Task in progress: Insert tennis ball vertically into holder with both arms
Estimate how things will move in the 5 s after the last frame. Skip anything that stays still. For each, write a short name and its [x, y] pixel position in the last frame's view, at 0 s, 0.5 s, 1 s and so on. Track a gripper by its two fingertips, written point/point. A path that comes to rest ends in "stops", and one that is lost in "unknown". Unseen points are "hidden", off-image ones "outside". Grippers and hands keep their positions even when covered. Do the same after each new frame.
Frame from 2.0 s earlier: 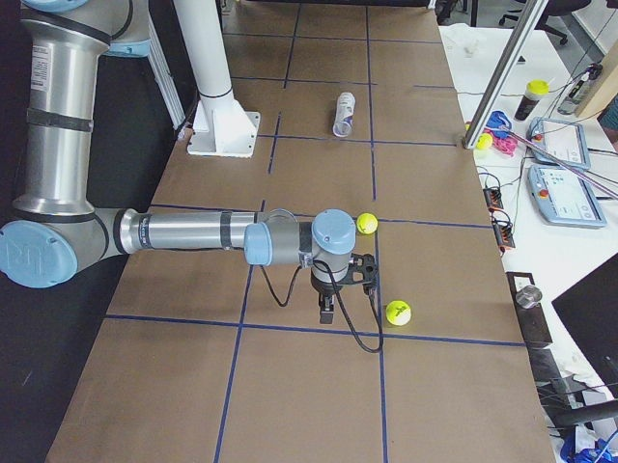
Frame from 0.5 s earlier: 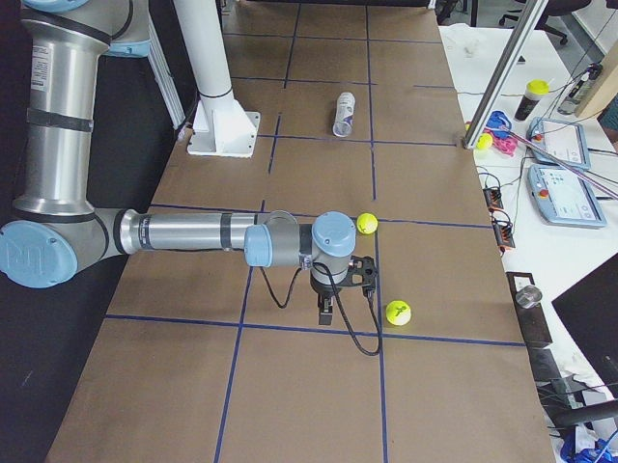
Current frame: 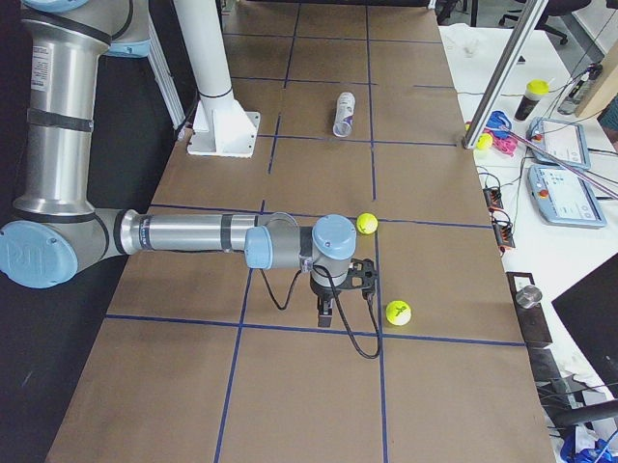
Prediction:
robot's left gripper: outside/[343, 0] outside outside/[350, 3] [360, 11]/[353, 18] [362, 42]/[350, 47] [360, 73]/[342, 78] [365, 92]/[344, 96] [358, 107]/[337, 110] [352, 117]/[331, 119] [352, 120]/[332, 122] [353, 123]/[332, 125]

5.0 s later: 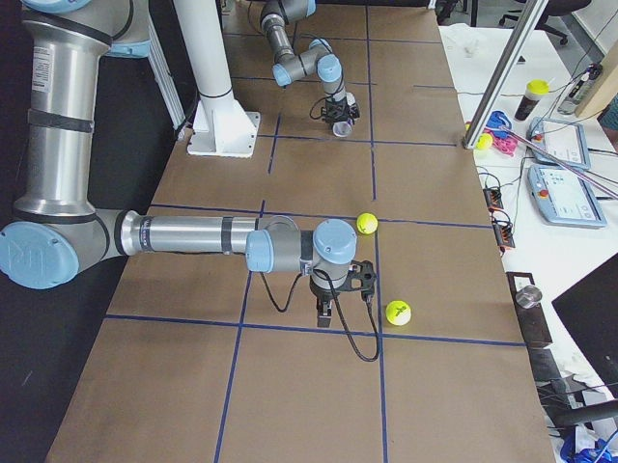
robot's left gripper: [353, 123]/[332, 125] [354, 126]/[334, 128] [354, 126]/[337, 128] [355, 125]/[340, 128] [357, 117]/[342, 124] [366, 98]/[352, 106] [369, 93]/[357, 101] [367, 98]/[355, 106] stops
robot's right gripper: [322, 287]/[322, 319] [322, 287]/[322, 320] [322, 287]/[322, 319] [325, 284]/[326, 316] [331, 274]/[336, 305] [337, 263]/[344, 293] [356, 236]/[364, 265] [371, 213]/[377, 239] [367, 207]/[371, 230] [364, 208]/[369, 230] [361, 211]/[367, 232]

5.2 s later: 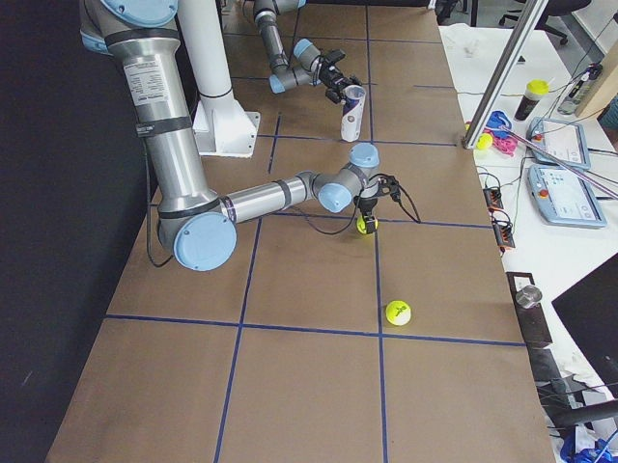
yellow tennis ball: [367, 224] [367, 224] [362, 172] [358, 119] [356, 92] [354, 78] hidden hidden hidden hidden hidden
robot's right gripper: [363, 212]/[369, 232] [364, 215]/[370, 235] [367, 194]/[371, 208] [362, 116]/[362, 130] [352, 82]/[351, 97] [355, 75]/[353, 90] [356, 77]/[354, 91] [355, 79]/[352, 93] [355, 75]/[352, 94] [365, 96]/[364, 116] [386, 163]/[392, 183]

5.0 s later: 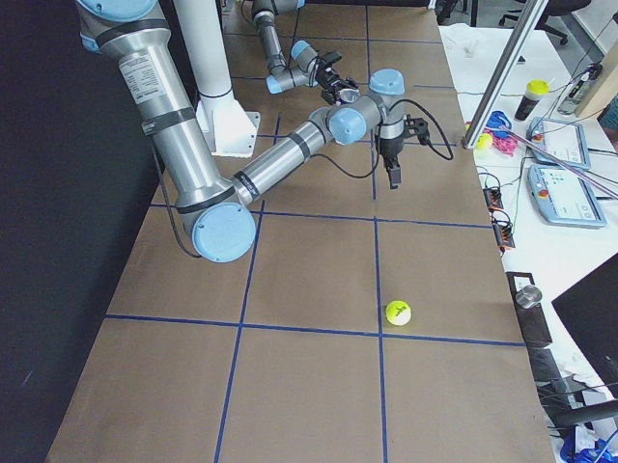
yellow tennis ball: [398, 313] [398, 313] [398, 313] [398, 313] [398, 313] [400, 310] [404, 305] [384, 218] [367, 143] [359, 103] [353, 76]
robot's right gripper: [388, 168]/[394, 188] [407, 256]/[420, 279] [399, 295]/[413, 321] [393, 299]/[406, 325] [389, 296]/[402, 321] [390, 302]/[403, 324] [397, 299]/[408, 315] [395, 222]/[401, 240] [363, 123]/[361, 140] [353, 76]/[347, 91] [357, 73]/[349, 87]

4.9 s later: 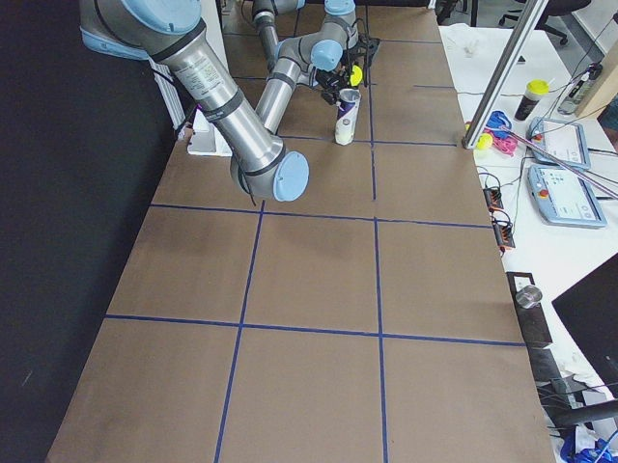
yellow tennis ball: [352, 75] [354, 79] [351, 92] [349, 100] hidden hidden hidden hidden hidden hidden hidden
robot's left gripper: [361, 100]/[347, 108] [361, 100]/[347, 108] [361, 100]/[347, 108] [361, 100]/[347, 108] [361, 97]/[347, 106] [361, 89]/[344, 98] [361, 75]/[344, 84] [375, 66]/[361, 77] [388, 57]/[378, 70] [390, 47]/[382, 60] [379, 25]/[375, 36]
robot's right gripper: [356, 72]/[349, 86] [358, 76]/[350, 89] [357, 77]/[349, 92] [357, 75]/[347, 94] [358, 76]/[347, 96] [366, 84]/[355, 105] [374, 109]/[364, 131] [379, 143]/[372, 166] [380, 170]/[375, 194] [376, 195]/[373, 221] [370, 219]/[367, 247]

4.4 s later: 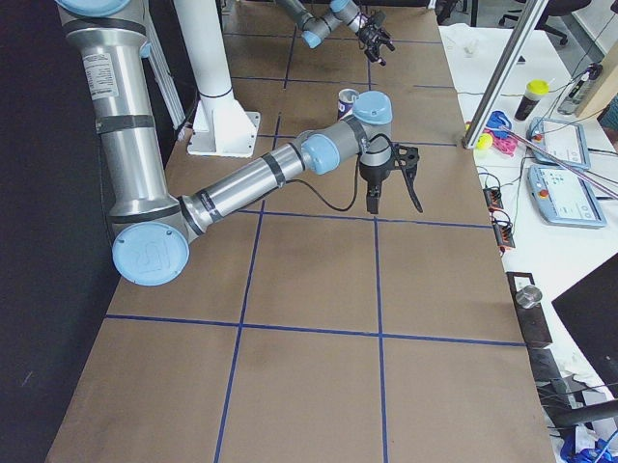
robot's left gripper: [392, 51]/[384, 64] [382, 33]/[377, 45] [373, 6]/[370, 15] outside outside outside outside stops
robot's right gripper: [377, 187]/[374, 213] [371, 212]/[368, 240] [369, 232]/[368, 261] [360, 248]/[359, 278] [353, 263]/[355, 294] [353, 273]/[355, 304] [352, 273]/[354, 305] [349, 276]/[351, 308] [350, 275]/[351, 307] [349, 275]/[349, 307] [347, 281]/[348, 313]

